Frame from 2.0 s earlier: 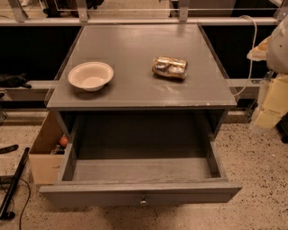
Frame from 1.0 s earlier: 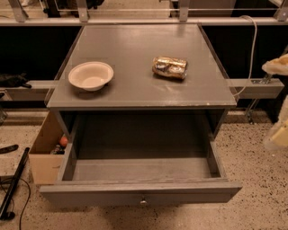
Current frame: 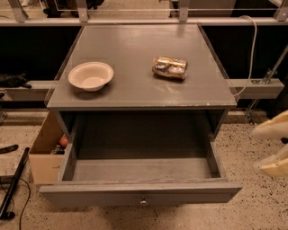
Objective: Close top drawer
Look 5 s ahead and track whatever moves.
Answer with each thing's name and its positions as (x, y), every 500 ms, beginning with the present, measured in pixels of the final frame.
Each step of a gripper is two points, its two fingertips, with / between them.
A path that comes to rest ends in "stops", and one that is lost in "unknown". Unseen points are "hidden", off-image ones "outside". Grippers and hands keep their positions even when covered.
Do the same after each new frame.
yellow two-finger gripper: (252, 133)/(255, 166) (246, 163)/(246, 169) (244, 164)/(244, 170) (220, 182)/(221, 187) (197, 200)/(198, 205) (186, 201)/(188, 206) (183, 201)/(184, 206) (182, 199)/(183, 204) (180, 199)/(182, 204) (180, 196)/(179, 207) (177, 187)/(172, 216)

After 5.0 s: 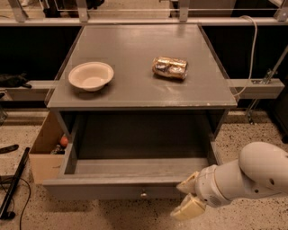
gray top drawer: (142, 155) (142, 145) (142, 141) (142, 140) (142, 140) (142, 140) (142, 140) (142, 140) (142, 138) (142, 135) (142, 131)
yellow two-finger gripper: (177, 187)/(172, 216) (174, 169)/(168, 202) (173, 167)/(168, 194) (172, 173)/(170, 189) (171, 179)/(172, 183) (174, 171)/(175, 175) (176, 163)/(177, 167) (176, 166)/(177, 169) (177, 163)/(174, 182) (180, 155)/(171, 192) (184, 151)/(173, 193)

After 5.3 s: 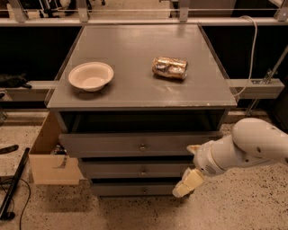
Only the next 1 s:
yellow two-finger gripper: (187, 148)/(174, 194) (185, 145)/(172, 189) (180, 138)/(166, 175)

